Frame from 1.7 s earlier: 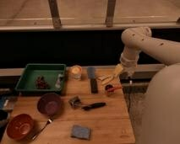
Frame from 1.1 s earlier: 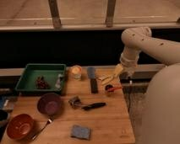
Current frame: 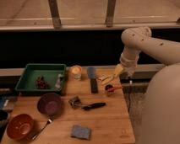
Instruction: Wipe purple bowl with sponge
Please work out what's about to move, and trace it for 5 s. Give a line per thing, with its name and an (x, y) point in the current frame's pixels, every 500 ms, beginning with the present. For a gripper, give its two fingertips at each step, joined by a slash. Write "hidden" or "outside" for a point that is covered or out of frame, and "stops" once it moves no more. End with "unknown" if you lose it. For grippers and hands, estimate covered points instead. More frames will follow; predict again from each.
robot's right gripper: (116, 78)/(131, 70) (109, 78)/(123, 68) (93, 85)/(104, 71) (89, 89)/(98, 74) (86, 94)/(93, 78) (79, 111)/(85, 93) (77, 117)/(83, 100) (74, 116)/(80, 99) (72, 121)/(77, 103) (72, 123)/(77, 106) (71, 129)/(76, 110)

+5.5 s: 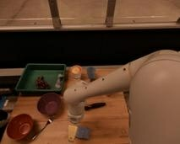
blue sponge: (81, 133) (81, 133) (81, 133) (80, 135) (79, 138) (79, 136) (81, 129) (82, 117) (77, 105) (69, 100) (67, 99)
robot's right gripper: (71, 141)/(77, 120) (72, 141)/(76, 121) (73, 142)/(77, 125) (75, 137)/(76, 131) (74, 135)/(75, 134) (74, 133)/(74, 132) (76, 127)/(76, 125) (78, 113)/(78, 112) (74, 100)/(74, 99) (60, 95)/(61, 94) (61, 95)/(62, 94)

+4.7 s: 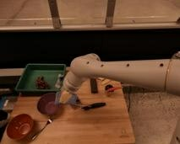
blue sponge: (66, 99) (67, 99) (61, 97) (55, 96) (49, 96) (48, 98) (49, 101) (50, 103) (49, 102) (48, 102) (46, 104)
robot's right gripper: (61, 95)/(61, 94) (62, 95)/(63, 94) (58, 93)/(58, 92) (52, 93)/(52, 92) (42, 93)/(42, 92) (43, 94)/(43, 93) (44, 99)/(45, 98) (46, 100)/(46, 99) (47, 100)/(47, 99) (42, 97)/(42, 97) (39, 101)/(39, 100)

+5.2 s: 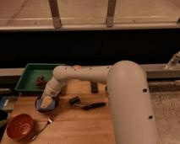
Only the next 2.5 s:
blue sponge: (46, 105) (47, 100) (45, 101) (43, 103) (46, 100) (45, 98)
robot's right gripper: (41, 102)/(41, 101) (43, 97)/(43, 96) (37, 96)/(37, 95) (36, 101)/(36, 100) (42, 98)/(42, 97) (40, 95)/(40, 94)

